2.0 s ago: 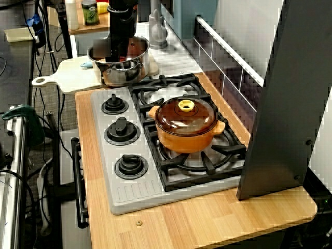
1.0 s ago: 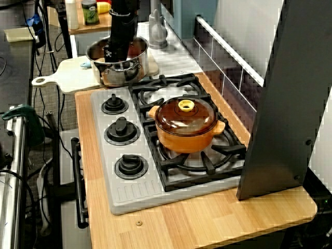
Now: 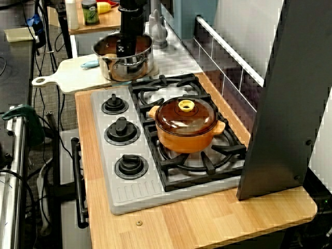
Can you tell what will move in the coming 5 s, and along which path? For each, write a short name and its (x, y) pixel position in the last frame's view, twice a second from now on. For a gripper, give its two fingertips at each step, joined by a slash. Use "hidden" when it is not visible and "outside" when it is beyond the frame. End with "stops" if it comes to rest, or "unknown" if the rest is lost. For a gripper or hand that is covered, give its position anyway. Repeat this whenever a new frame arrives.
red chili pepper: hidden hidden hidden hidden hidden hidden hidden hidden (114, 58) (115, 51) (118, 46)
steel pot: (123, 57) (123, 57) (120, 57) (114, 57) (113, 57) (111, 57) (110, 57) stops
toy chicken drumstick: (110, 59) (110, 59) (105, 58) (98, 57) (95, 56) (94, 57) (93, 57) (92, 56) (89, 54) (92, 54) (95, 53)
black robot gripper: (123, 66)/(133, 56) (122, 66)/(132, 56) (118, 66)/(128, 56) (111, 67)/(123, 57) (109, 67)/(123, 58) (107, 67)/(122, 58) (107, 67)/(122, 58) (106, 67)/(119, 59) (104, 64)/(115, 57) (104, 59)/(115, 51) (107, 54)/(117, 46)

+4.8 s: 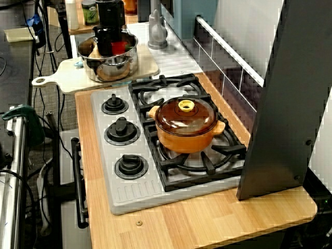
red chili pepper: (117, 48) (119, 44) (119, 41) (120, 33) (123, 24) (127, 14) (126, 4) (126, 1) (125, 0) (124, 0) (122, 3)
black robot gripper: (106, 56)/(117, 48) (108, 51)/(118, 44) (107, 48)/(118, 40) (107, 40)/(119, 33) (110, 32)/(122, 24) (113, 24)/(125, 15) (110, 12)/(123, 3) (110, 8)/(123, 1) (109, 7)/(122, 0) (108, 8)/(122, 0) (106, 13)/(121, 3)

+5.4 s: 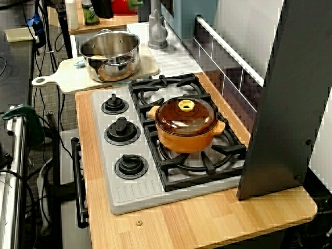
red chili pepper: (121, 5) (122, 18) (128, 35) (142, 55) (155, 63) (167, 69) (173, 79) (178, 84) (175, 87) stops
black robot gripper: (105, 17)/(121, 6) (107, 30)/(123, 18) (113, 46)/(129, 34) (128, 66)/(142, 54) (141, 73)/(154, 61) (152, 78)/(165, 67) (159, 88)/(172, 77) (164, 93)/(176, 81) (161, 97)/(174, 84) (159, 97)/(173, 84) (158, 98)/(172, 84)

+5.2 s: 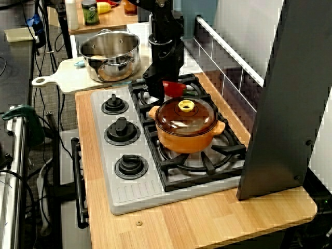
black robot gripper: (157, 98)/(172, 84) (155, 95)/(172, 80) (152, 88)/(169, 75) (149, 77)/(166, 64) (140, 78)/(158, 65) (129, 82)/(150, 69) (119, 87)/(141, 73) (129, 92)/(151, 78) (139, 97)/(161, 83) (148, 101)/(171, 87) (156, 103)/(177, 89)

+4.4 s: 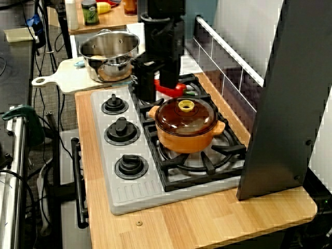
glass lid with yellow knob: (186, 115) (186, 115) (186, 115) (186, 115) (186, 115) (187, 116) (188, 117) (188, 117) (187, 116) (180, 103) (174, 90)
orange pot: (186, 126) (186, 126) (186, 126) (186, 126) (186, 126) (187, 126) (188, 126) (188, 126) (188, 126) (183, 124) (180, 123)
black robot gripper: (147, 101)/(169, 87) (155, 103)/(176, 89) (162, 105)/(183, 91) (168, 111)/(188, 96) (169, 115)/(188, 99) (171, 117)/(190, 102) (174, 118)/(192, 102) (178, 115)/(192, 103) (179, 112)/(192, 102) (172, 99)/(185, 89) (165, 86)/(178, 77)

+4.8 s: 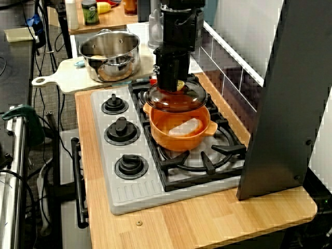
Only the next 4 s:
glass lid with yellow knob: (176, 95) (170, 83) (163, 71) (156, 62) (148, 51) (143, 39) (136, 27) (126, 16) (116, 5)
black robot gripper: (168, 91)/(181, 81) (161, 78)/(174, 70) (154, 66)/(168, 58) (146, 56)/(160, 49) (137, 44)/(152, 38) (132, 32)/(146, 26) (129, 25)/(143, 19) outside outside

